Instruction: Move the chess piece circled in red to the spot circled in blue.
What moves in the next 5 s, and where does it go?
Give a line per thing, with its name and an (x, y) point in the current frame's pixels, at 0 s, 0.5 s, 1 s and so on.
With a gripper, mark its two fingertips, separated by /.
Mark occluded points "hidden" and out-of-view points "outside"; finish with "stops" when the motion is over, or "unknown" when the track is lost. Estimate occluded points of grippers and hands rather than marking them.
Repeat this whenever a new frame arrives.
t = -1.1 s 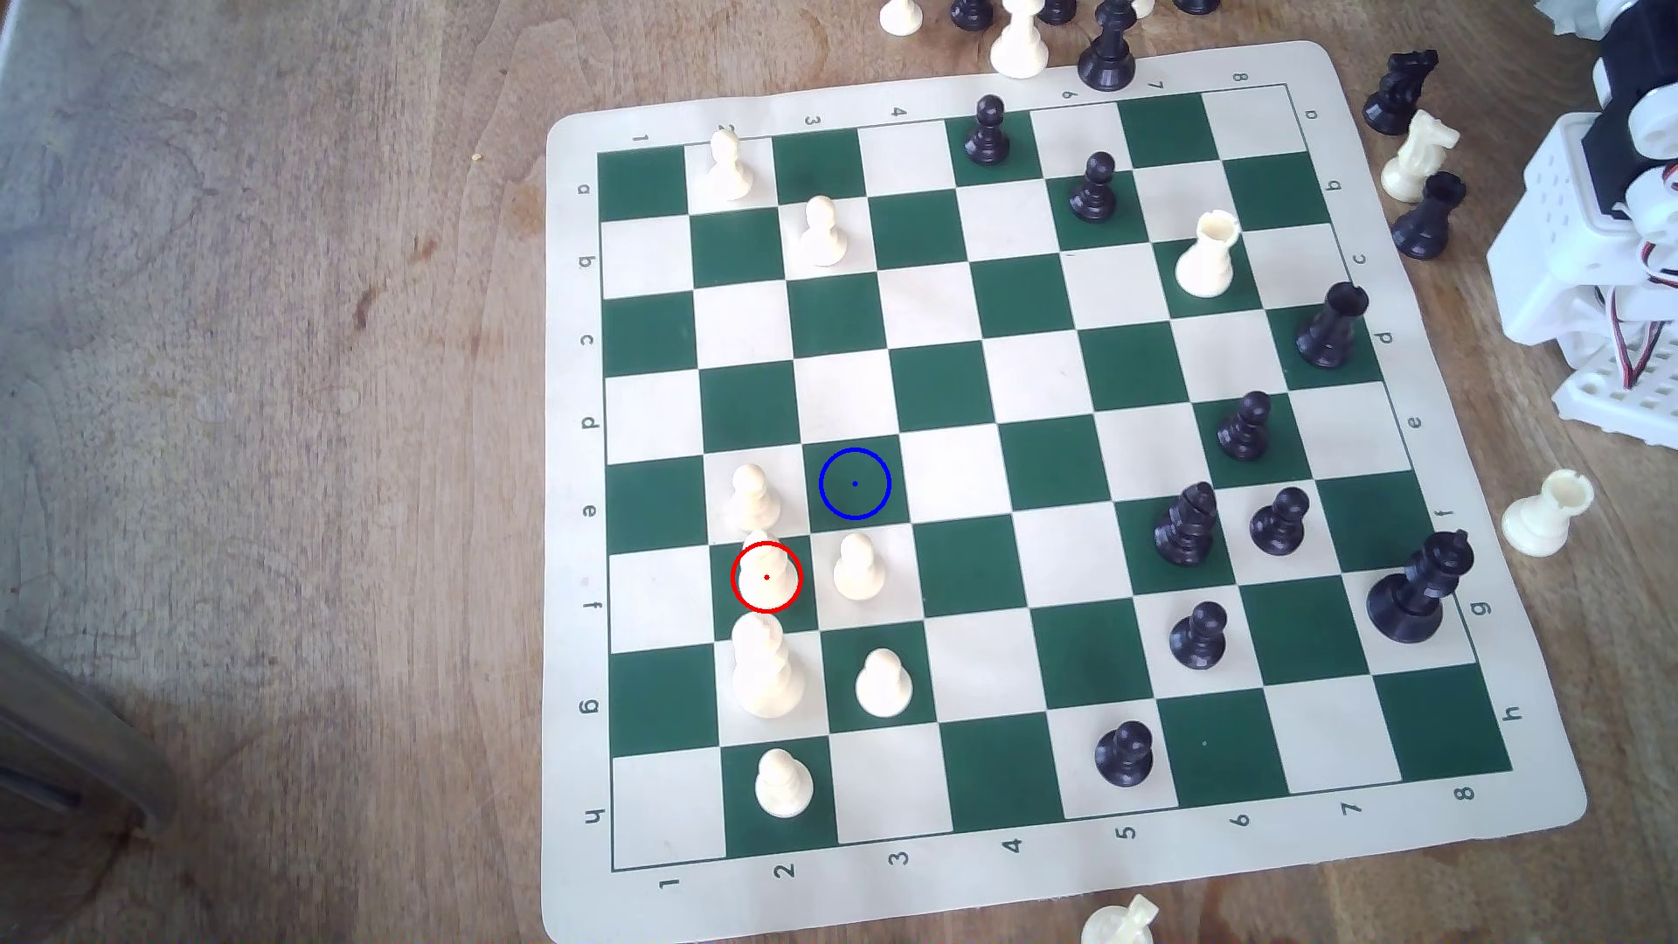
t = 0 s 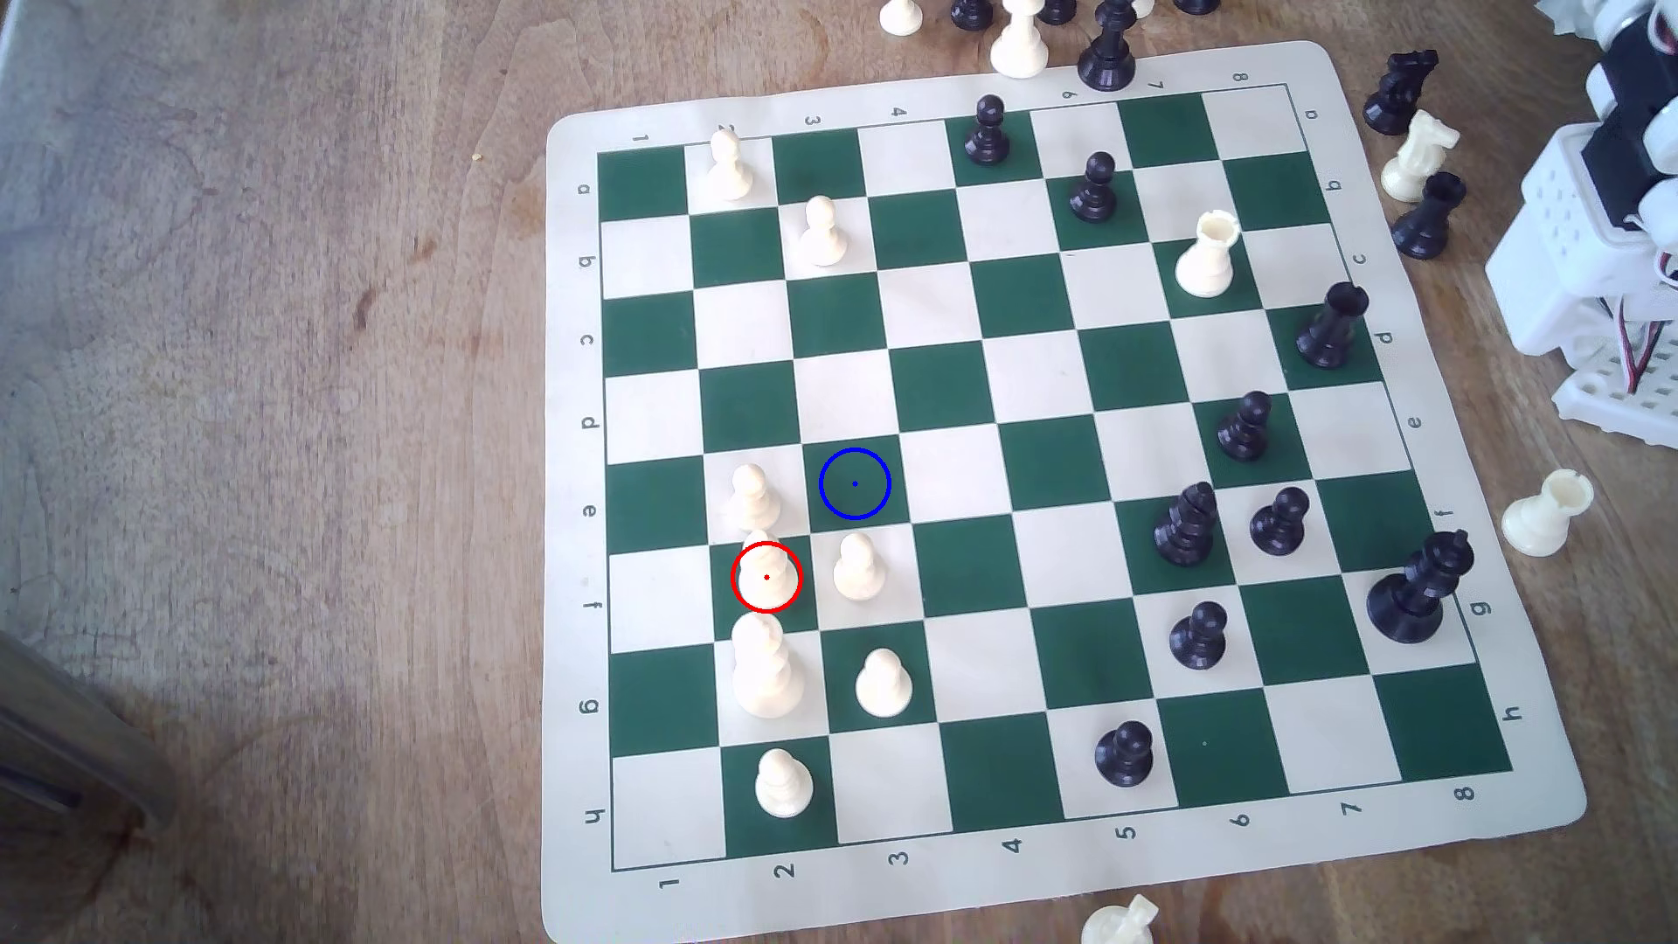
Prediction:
white chess piece: (766, 572) (766, 572) (766, 572) (766, 572) (766, 572) (766, 572) (766, 572) (766, 572) (766, 572) (763, 557) (750, 485)
gripper: outside (1156, 211)/(1156, 210) (974, 366)/(974, 366) (795, 495)/(794, 493) (747, 515)/(744, 486) (740, 525)/(737, 498) (763, 566)/(759, 540) (770, 588)/(767, 560) (746, 581)/(743, 542) (741, 584)/(740, 559) (726, 580)/(725, 562)

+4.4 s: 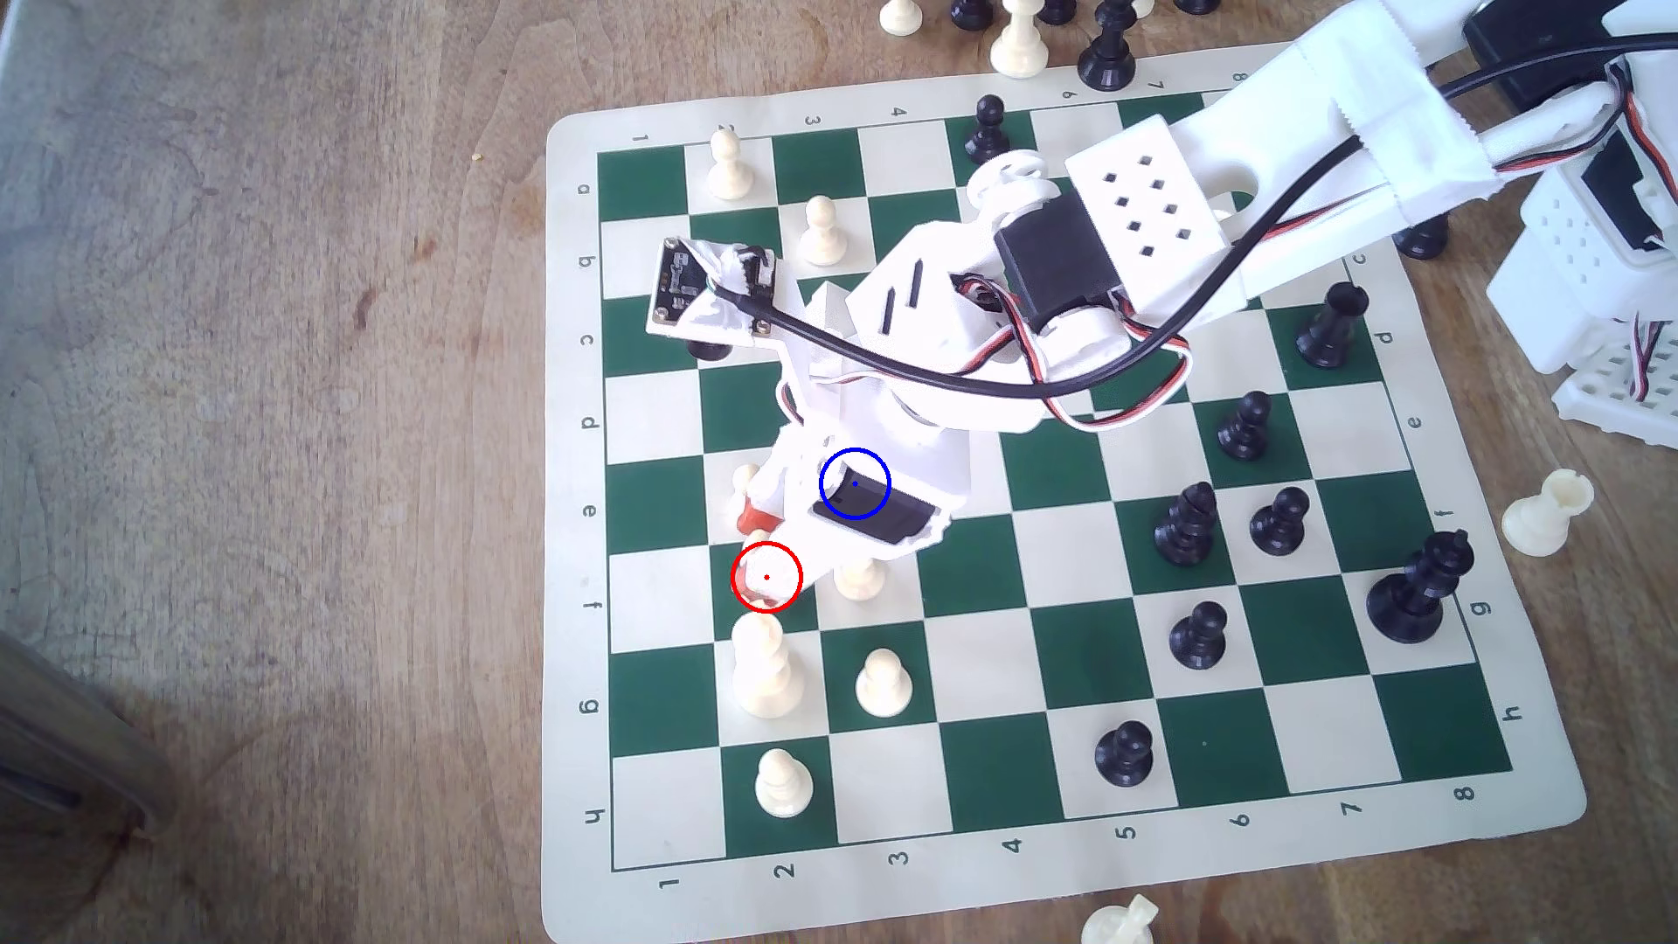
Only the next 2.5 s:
white chess piece: (766, 572) (752, 499) (739, 426) (758, 397) (823, 432) (854, 454)
gripper: (741, 585)/(738, 552) (740, 583)/(739, 565) (693, 518)/(692, 499) (784, 325)/(785, 308) (828, 410)/(827, 393) (826, 453)/(825, 436)

